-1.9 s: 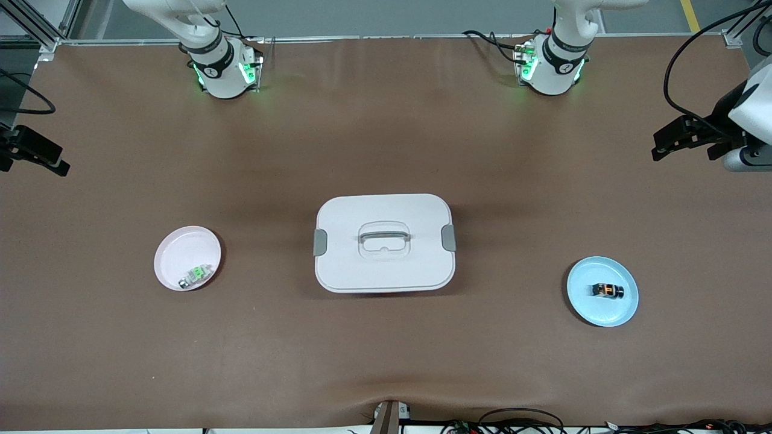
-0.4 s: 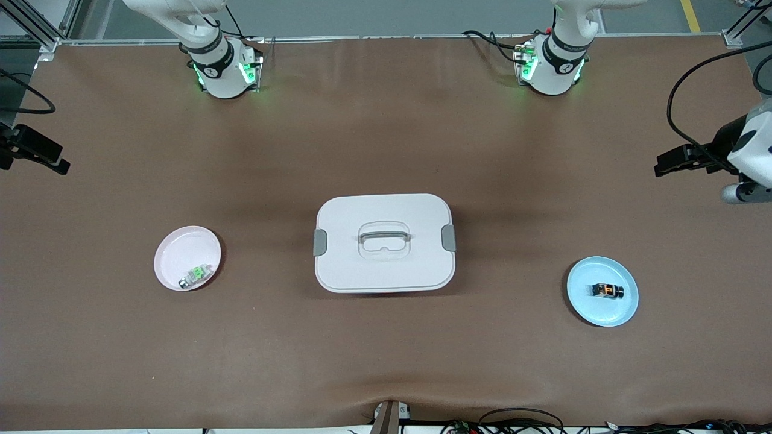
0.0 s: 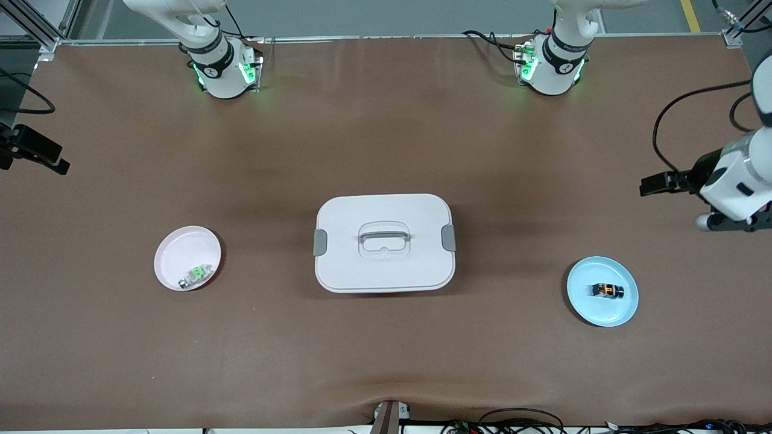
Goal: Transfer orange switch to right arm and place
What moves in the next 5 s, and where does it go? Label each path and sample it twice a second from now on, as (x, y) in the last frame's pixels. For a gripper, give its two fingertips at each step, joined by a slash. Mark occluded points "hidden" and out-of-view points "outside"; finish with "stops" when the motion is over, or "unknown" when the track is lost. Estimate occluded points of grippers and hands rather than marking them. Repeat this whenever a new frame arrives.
robot's left gripper: (643, 191)/(688, 189) (622, 232)/(663, 230) (620, 259)/(659, 261) (610, 268)/(646, 273) (605, 273)/(639, 279) (601, 284)/(635, 289) (598, 289)/(632, 292) (596, 295)/(630, 298) (592, 290)/(625, 293) (592, 289)/(624, 292) (594, 289)/(619, 292)

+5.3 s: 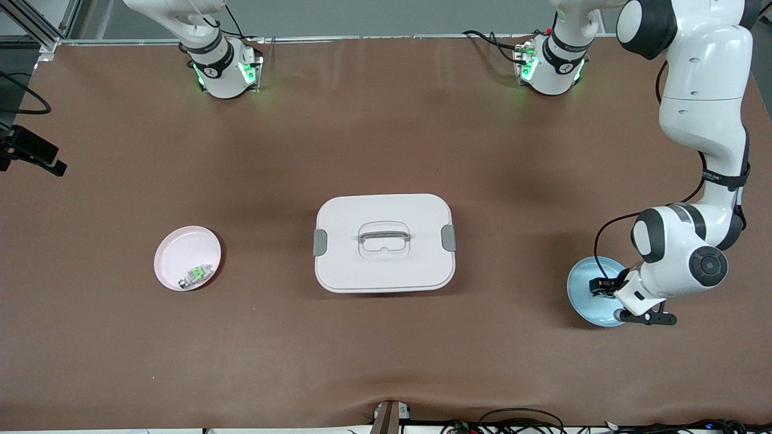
orange and black switch: (608, 291) (612, 288) (620, 280) (608, 275) (561, 256) (514, 237) (467, 217) (421, 195) (389, 183) (367, 179) (346, 175)
robot's left gripper: (594, 290)/(618, 291) (600, 290)/(624, 287) (611, 282)/(634, 272) (599, 280)/(614, 261) (563, 267)/(570, 241) (506, 248)/(507, 216) (458, 220)/(460, 188) (416, 198)/(418, 164) (365, 186)/(366, 152) (344, 185)/(345, 153) (333, 182)/(334, 151)
robot's right gripper: (9, 166)/(62, 171) (9, 166)/(62, 171) (13, 167)/(65, 171) (13, 167)/(66, 171) (10, 168)/(64, 170) (6, 167)/(59, 170) (8, 160)/(62, 162) (63, 151)/(111, 144) (120, 136)/(150, 128) (150, 136)/(174, 130) (214, 134)/(242, 123)

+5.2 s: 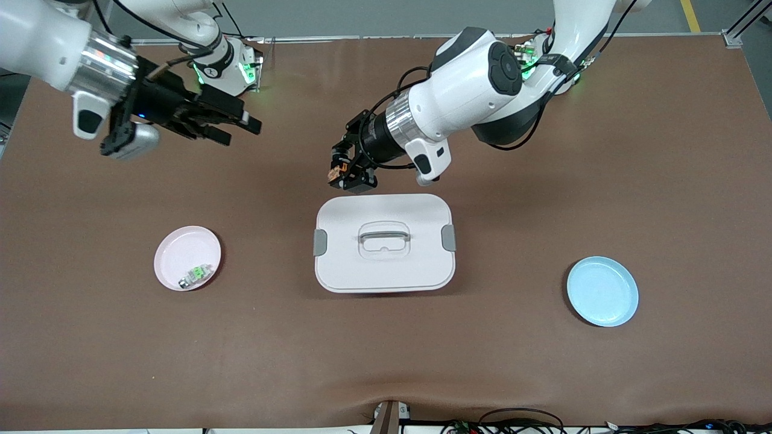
orange and black switch: (339, 174) (339, 175) (339, 177) (340, 178) (340, 178) (340, 179) (339, 180) (339, 181) (291, 190) (229, 206) (188, 218)
robot's left gripper: (333, 183)/(335, 152) (334, 184)/(335, 153) (334, 185)/(335, 154) (337, 187)/(338, 156) (336, 186)/(337, 155) (337, 186)/(338, 155) (337, 186)/(338, 155) (344, 195)/(343, 153) (361, 210)/(360, 169) (378, 222)/(381, 184) (402, 228)/(412, 195)
robot's right gripper: (233, 141)/(262, 130) (280, 151)/(310, 142) (298, 173)/(328, 167) (321, 179)/(352, 174) (326, 177)/(357, 172) (340, 176)/(355, 174) (341, 177)/(355, 174) (339, 179)/(353, 177) (291, 194)/(305, 183) (223, 214)/(236, 200) (186, 225)/(195, 210)

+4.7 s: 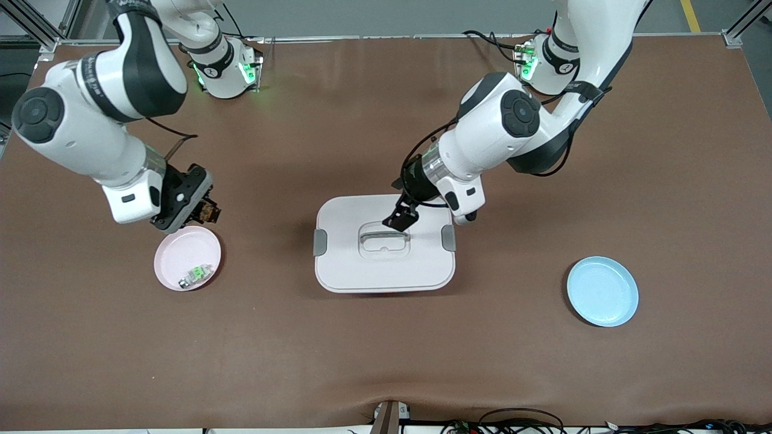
orange and black switch: (205, 212) (182, 222) (176, 232) (177, 242) (180, 250) stops
robot's left gripper: (386, 223)/(395, 188) (418, 233)/(430, 201) (459, 236)/(480, 210) (508, 249)/(535, 228) (561, 266)/(586, 242) (584, 254)/(619, 240) (593, 247)/(633, 244) (617, 251)/(659, 249) (637, 237)/(680, 233) (649, 220)/(694, 215) (645, 218)/(690, 212)
robot's right gripper: (199, 221)/(210, 205) (180, 230)/(188, 214) (170, 240)/(178, 225) (171, 253)/(179, 240) (177, 259)/(184, 246) (181, 258)/(188, 245) (176, 262)/(190, 237) (158, 259)/(175, 229) (116, 266)/(142, 237) (91, 254)/(126, 236) (35, 241)/(78, 233)

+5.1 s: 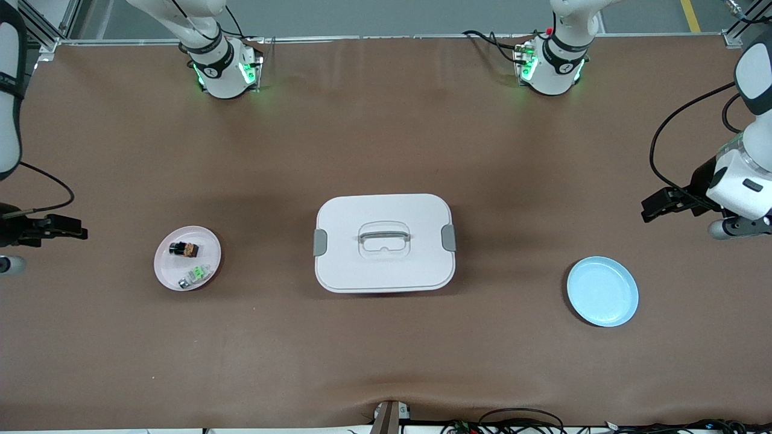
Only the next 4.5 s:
robot's left gripper: (646, 218)/(691, 212) (643, 216)/(688, 210) (639, 200)/(684, 193) (634, 184)/(679, 178) (642, 184)/(686, 177) (652, 185)/(697, 178) (660, 166)/(709, 161) (661, 165)/(710, 160) (654, 174)/(702, 170) (659, 172)/(710, 171)
robot's right gripper: (39, 242)/(83, 235) (44, 235)/(89, 228) (30, 217)/(77, 211) outside/(38, 157) outside/(41, 156) (16, 144)/(68, 140) (50, 159)/(100, 151) (62, 162)/(112, 155) (55, 162)/(106, 156) (46, 157)/(98, 154)

